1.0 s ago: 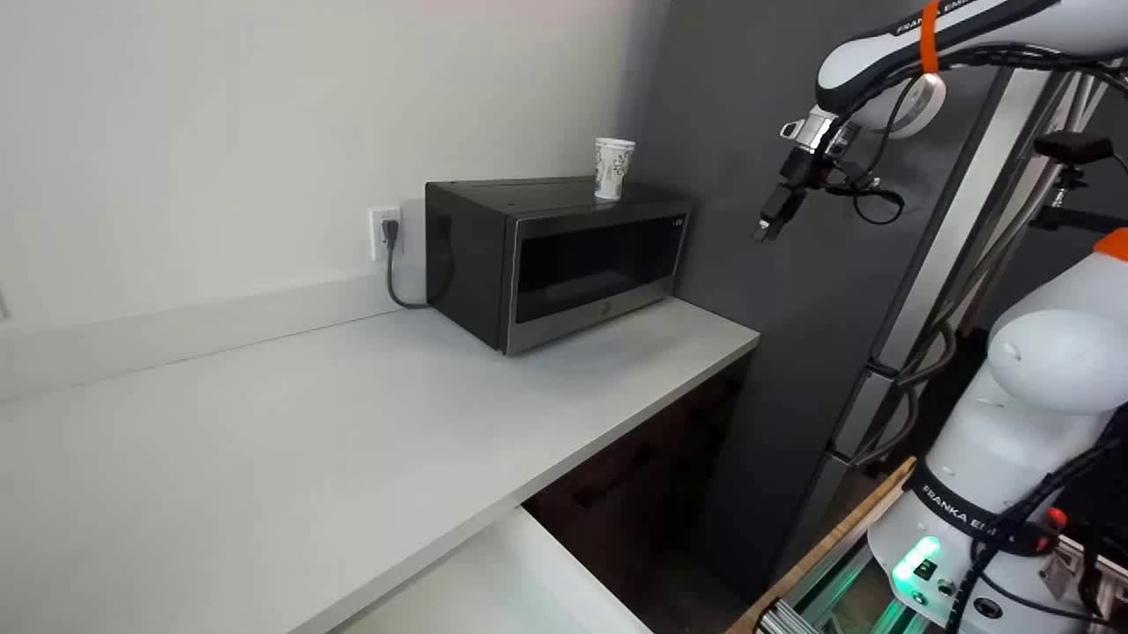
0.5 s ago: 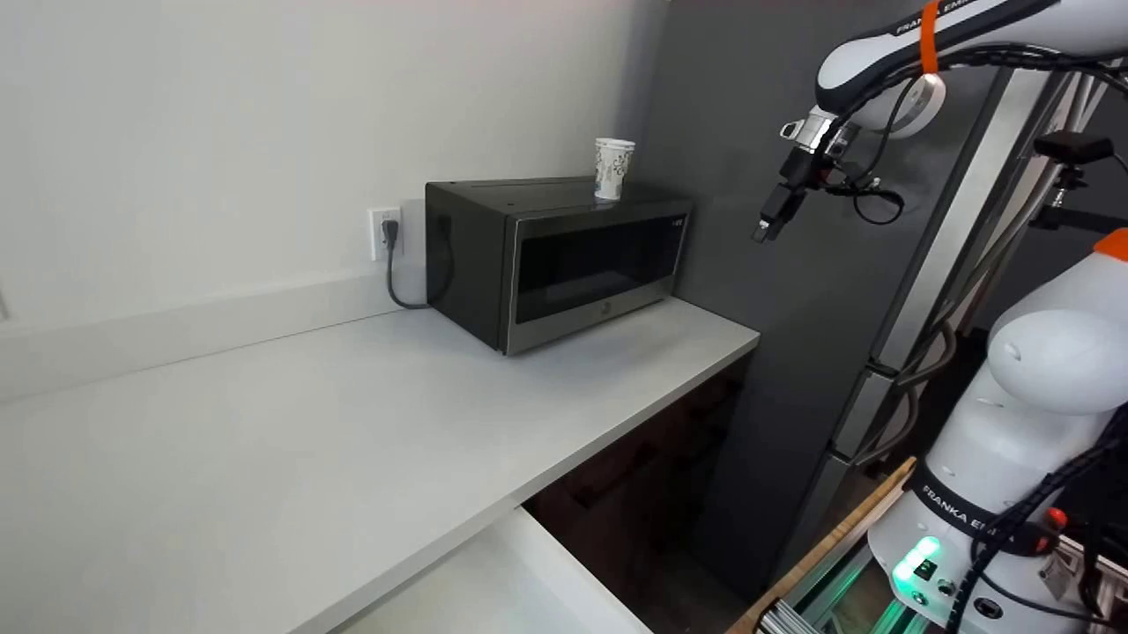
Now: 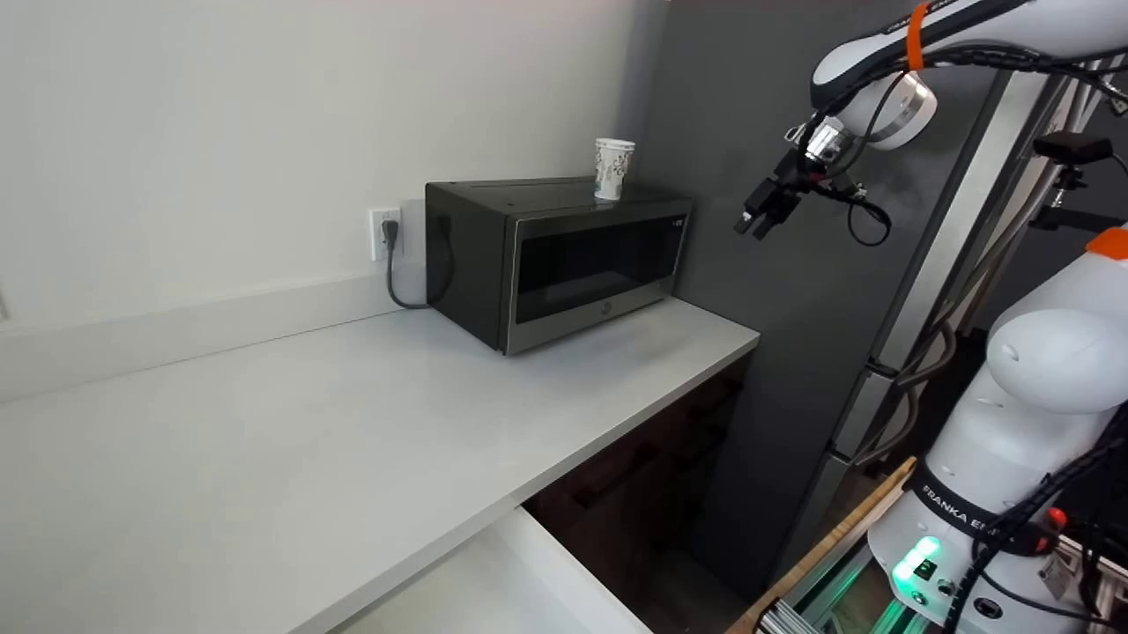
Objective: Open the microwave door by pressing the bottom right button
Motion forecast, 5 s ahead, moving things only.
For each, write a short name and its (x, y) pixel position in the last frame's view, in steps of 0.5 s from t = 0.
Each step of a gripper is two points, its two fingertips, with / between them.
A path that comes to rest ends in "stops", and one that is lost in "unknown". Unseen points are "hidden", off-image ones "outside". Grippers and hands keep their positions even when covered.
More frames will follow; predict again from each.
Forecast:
gripper: (757, 238)/(740, 234) (738, 265)/(717, 248) (737, 272)/(730, 261) (732, 269)/(728, 263) (711, 267)/(711, 266) (696, 285)/(696, 285) (691, 290)/(691, 289) (691, 289)/(691, 289) (691, 289)/(691, 289) (687, 285)/(687, 285) (677, 290)/(677, 290)

